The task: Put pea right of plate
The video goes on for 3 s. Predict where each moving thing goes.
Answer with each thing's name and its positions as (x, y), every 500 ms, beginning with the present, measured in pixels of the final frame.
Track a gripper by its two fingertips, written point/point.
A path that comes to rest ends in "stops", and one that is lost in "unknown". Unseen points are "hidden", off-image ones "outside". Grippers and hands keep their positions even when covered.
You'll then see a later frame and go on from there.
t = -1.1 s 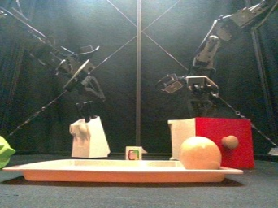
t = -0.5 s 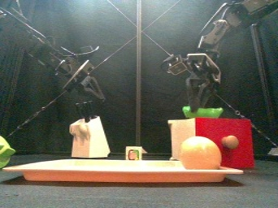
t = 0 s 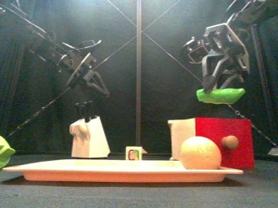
green toy pea pod: (221, 96) (240, 110) (259, 124) (271, 136) (272, 145) (269, 156) (266, 163)
left gripper: (109, 96)/(106, 96) (110, 93)/(107, 94) (111, 90)/(108, 91) (112, 89)/(108, 91) (111, 91)/(107, 92) stops
right gripper: (206, 92)/(219, 91) (230, 108)/(241, 106) (253, 123)/(262, 121) (268, 136)/(275, 133) (271, 145)/(276, 141) (269, 149)/(276, 145) (272, 150)/(276, 147)

